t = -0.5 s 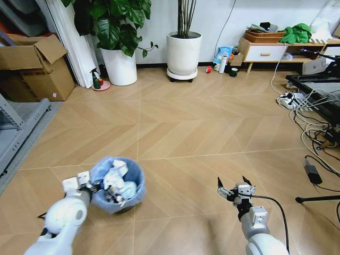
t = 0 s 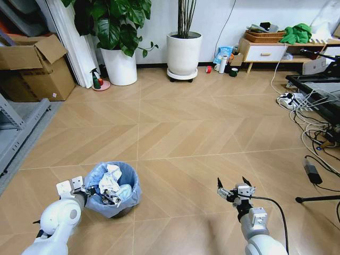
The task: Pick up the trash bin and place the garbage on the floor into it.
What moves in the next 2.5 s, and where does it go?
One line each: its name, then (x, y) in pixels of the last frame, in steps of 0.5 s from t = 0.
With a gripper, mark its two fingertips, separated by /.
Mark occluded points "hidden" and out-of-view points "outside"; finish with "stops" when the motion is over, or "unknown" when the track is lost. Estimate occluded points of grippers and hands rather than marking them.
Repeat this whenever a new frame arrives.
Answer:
robot's left gripper: (92, 187)/(92, 187) (84, 183)/(94, 180) (67, 167)/(90, 163) (78, 170)/(103, 167) (76, 168)/(101, 168) (71, 166)/(98, 165)
robot's right gripper: (240, 177)/(219, 179) (241, 177)/(220, 178) (250, 171)/(228, 171) (268, 169)/(241, 167) (268, 164)/(240, 163) (276, 162)/(246, 160)

